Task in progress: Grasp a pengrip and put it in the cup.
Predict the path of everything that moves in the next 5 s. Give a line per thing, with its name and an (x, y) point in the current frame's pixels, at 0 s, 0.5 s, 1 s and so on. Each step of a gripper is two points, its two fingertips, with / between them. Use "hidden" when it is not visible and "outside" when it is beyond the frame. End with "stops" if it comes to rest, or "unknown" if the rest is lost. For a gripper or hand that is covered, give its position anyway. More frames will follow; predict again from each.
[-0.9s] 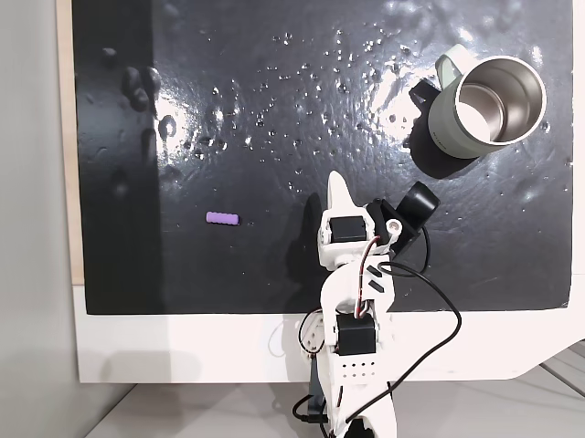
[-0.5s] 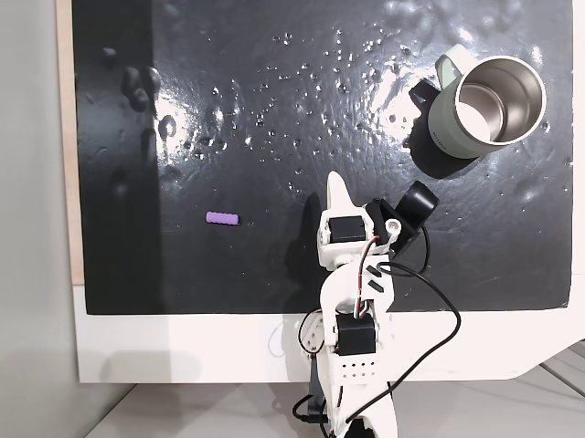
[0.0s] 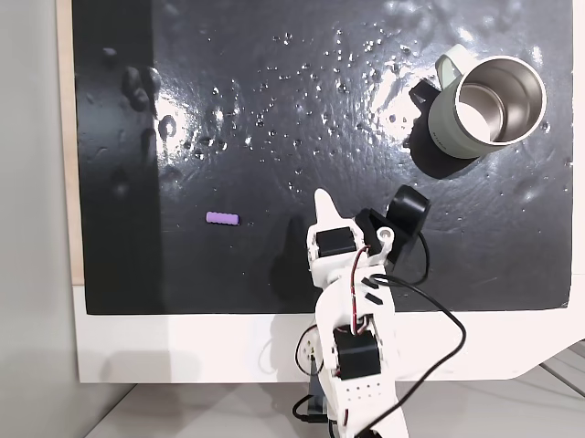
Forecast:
gripper: (325, 193)/(325, 193) (271, 232)/(271, 232) (246, 228)/(245, 200) (231, 232)/(232, 201) (232, 234)/(233, 206) (233, 230)/(234, 204) (228, 225)/(228, 222) (214, 207)/(214, 205) (204, 200)/(204, 197) (312, 188)/(312, 186) (430, 172)/(430, 170)

